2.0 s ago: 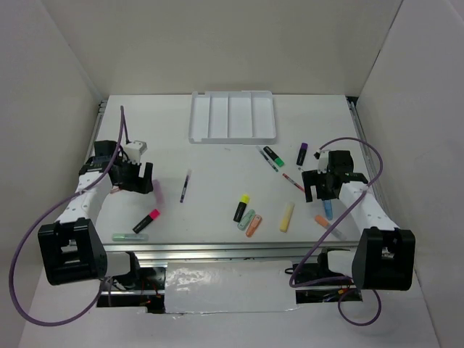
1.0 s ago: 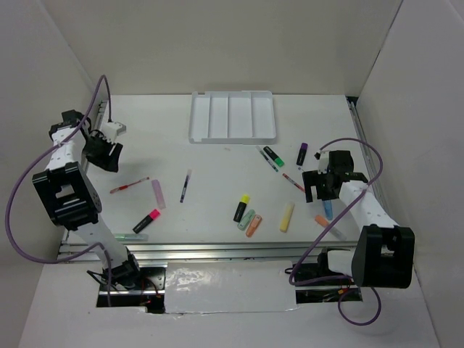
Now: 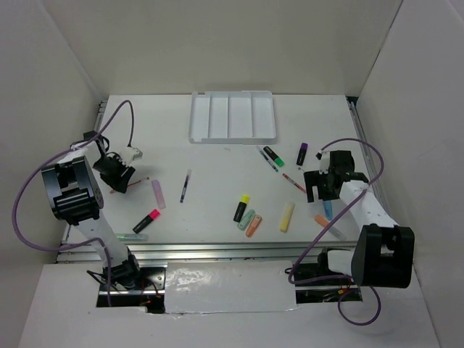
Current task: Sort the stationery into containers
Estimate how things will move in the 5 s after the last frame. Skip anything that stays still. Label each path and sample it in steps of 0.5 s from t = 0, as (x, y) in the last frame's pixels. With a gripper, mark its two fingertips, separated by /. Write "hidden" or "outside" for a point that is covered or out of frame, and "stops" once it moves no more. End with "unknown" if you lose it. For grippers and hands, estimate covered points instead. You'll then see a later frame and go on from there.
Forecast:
red pen: (130, 185) (130, 185) (146, 160) (176, 113) (196, 102) (201, 115) (202, 120) stops
robot's left gripper: (118, 184)/(126, 191) (126, 188)/(128, 190) (135, 173)/(136, 174) (182, 111)/(185, 111) (196, 111)/(198, 111) (200, 117)/(202, 117) (200, 121)/(203, 122) (195, 118)/(202, 119) (173, 143)/(177, 145) (181, 191)/(187, 193) (181, 191)/(188, 193)
robot's right gripper: (310, 199)/(332, 196) (312, 185)/(336, 182) (313, 183)/(337, 181) (314, 183)/(338, 183) (314, 185)/(338, 184) (313, 187)/(336, 186) (312, 188)/(334, 187) (310, 188)/(333, 186) (306, 186)/(329, 182) (299, 184)/(322, 176) (286, 179)/(306, 166)

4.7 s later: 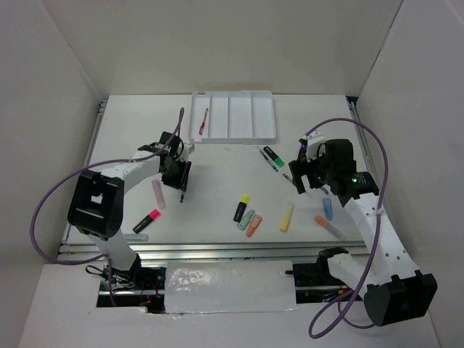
dark purple pen: (186, 186) (188, 187) (210, 194) hidden hidden hidden hidden hidden (211, 109) (205, 108) (205, 106)
robot's left gripper: (179, 188)/(186, 190) (185, 192)/(188, 192) (207, 198)/(207, 198) (216, 205)/(216, 205) (216, 213)/(216, 213) (218, 216)/(218, 216) (205, 200)/(210, 200) (171, 166)/(185, 166) (167, 171)/(182, 171) (162, 176)/(178, 174) (160, 176)/(176, 173)
robot's right gripper: (293, 181)/(315, 170) (280, 179)/(296, 161) (265, 178)/(270, 154) (234, 206)/(227, 189) (231, 211)/(222, 197) (224, 212)/(220, 206) (224, 209)/(223, 208) (210, 133)/(210, 131) (202, 114)/(203, 114) (201, 109)/(202, 109) (198, 107)/(199, 107)

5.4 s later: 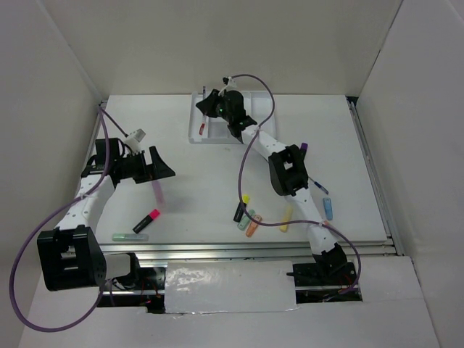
dark purple pen: (204, 103) (195, 114) stops
red pen with clear cap: hidden hidden (297, 185) (297, 185) (297, 185) (297, 185) (297, 185) (281, 174) (236, 133) (208, 111) (202, 109)
robot's left gripper: (159, 176)/(174, 173) (158, 176)/(173, 172) (159, 177)/(175, 174) (167, 173)/(186, 178) (162, 173)/(182, 179) (161, 175)/(181, 181) (160, 175)/(180, 181) (160, 175)/(179, 181) (158, 176)/(178, 180) (151, 174)/(171, 175) (149, 175)/(168, 174)
robot's right gripper: (196, 105)/(198, 105) (195, 106)/(200, 107) (204, 112)/(211, 111) (282, 138)/(288, 135) (306, 189)/(311, 185) (301, 189)/(306, 185) (297, 188)/(301, 185) (292, 186)/(292, 186) (236, 131)/(236, 131) (205, 124)/(205, 124) (198, 109)/(198, 109)

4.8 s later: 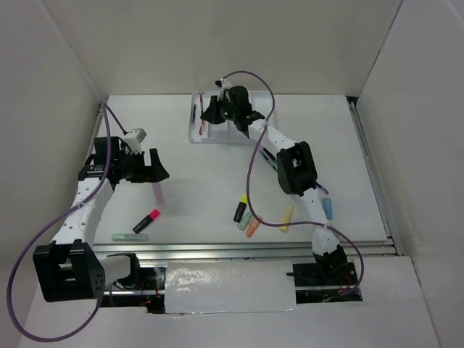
red pen with clear cap: (202, 110) (200, 106) (198, 126) stops
green pen: (268, 159) (268, 159) (268, 159) (268, 159) (268, 159) (268, 159) (268, 159) (266, 160) (245, 166) (226, 192) (218, 207)
robot's left gripper: (149, 174)/(168, 174) (150, 176)/(169, 175) (150, 176)/(169, 175) (155, 175)/(174, 176) (167, 165)/(186, 170) (165, 163)/(185, 168) (165, 164)/(185, 169) (165, 164)/(185, 170) (181, 160)/(190, 183) (216, 200)/(212, 209) (223, 209)/(216, 223)
robot's right gripper: (201, 117)/(201, 117) (199, 111)/(199, 111) (196, 109)/(201, 109) (204, 116)/(210, 116) (264, 114)/(265, 113) (267, 162)/(269, 162) (268, 166)/(272, 163) (270, 165)/(270, 165) (250, 166)/(250, 166) (230, 210)/(230, 210) (231, 215)/(231, 215)

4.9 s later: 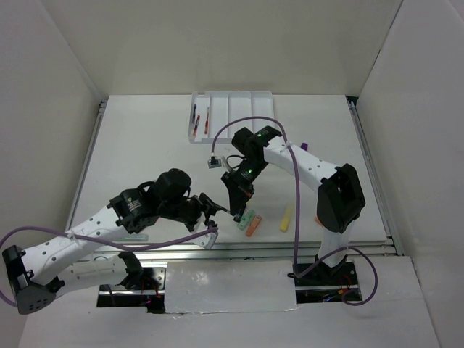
green pen: (218, 207) (218, 207) (218, 207) hidden (212, 141) (200, 110) (200, 118) (199, 123) stops
blue pen: hidden hidden hidden hidden (313, 181) (313, 181) (313, 181) (313, 181) (313, 181) (314, 181) (280, 169)
robot's left gripper: (222, 208)/(215, 223) (221, 207)/(216, 219) (218, 206)/(216, 212) (216, 211)/(214, 215) (203, 138)/(205, 140) (202, 112)/(205, 111) (200, 123)/(202, 122) (196, 121)/(205, 120) (195, 106)/(209, 107) (182, 116)/(194, 115) (190, 139)/(199, 135)
robot's right gripper: (231, 214)/(231, 214) (231, 218)/(231, 218) (231, 219)/(231, 219) (239, 184)/(241, 181) (303, 152)/(310, 151) (313, 169)/(321, 169) (319, 176)/(327, 175) (323, 182)/(331, 181) (315, 181)/(322, 179) (316, 187)/(318, 186) (282, 168)/(282, 168)

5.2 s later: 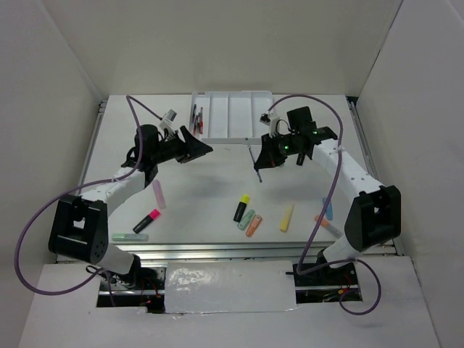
blue pen: (254, 160) (235, 162) (225, 144) (196, 101) (192, 117) (201, 122) (205, 124) stops
robot's left gripper: (206, 152)/(212, 148) (234, 160)/(237, 159) (231, 150)/(232, 150) (189, 98)/(191, 98) (194, 111)/(196, 111) (197, 120)/(205, 120) (185, 110)/(198, 111) (157, 144)/(177, 148) (135, 169)/(158, 176) (139, 173)/(161, 183) (142, 173)/(163, 183)
robot's right gripper: (256, 166)/(256, 166) (236, 169)/(236, 169) (235, 168)/(238, 166) (264, 161)/(270, 161) (272, 162)/(278, 162) (279, 164)/(285, 164) (293, 173)/(301, 171) (294, 202)/(304, 197) (267, 204)/(277, 195) (246, 208)/(252, 191) (248, 203)/(249, 185)

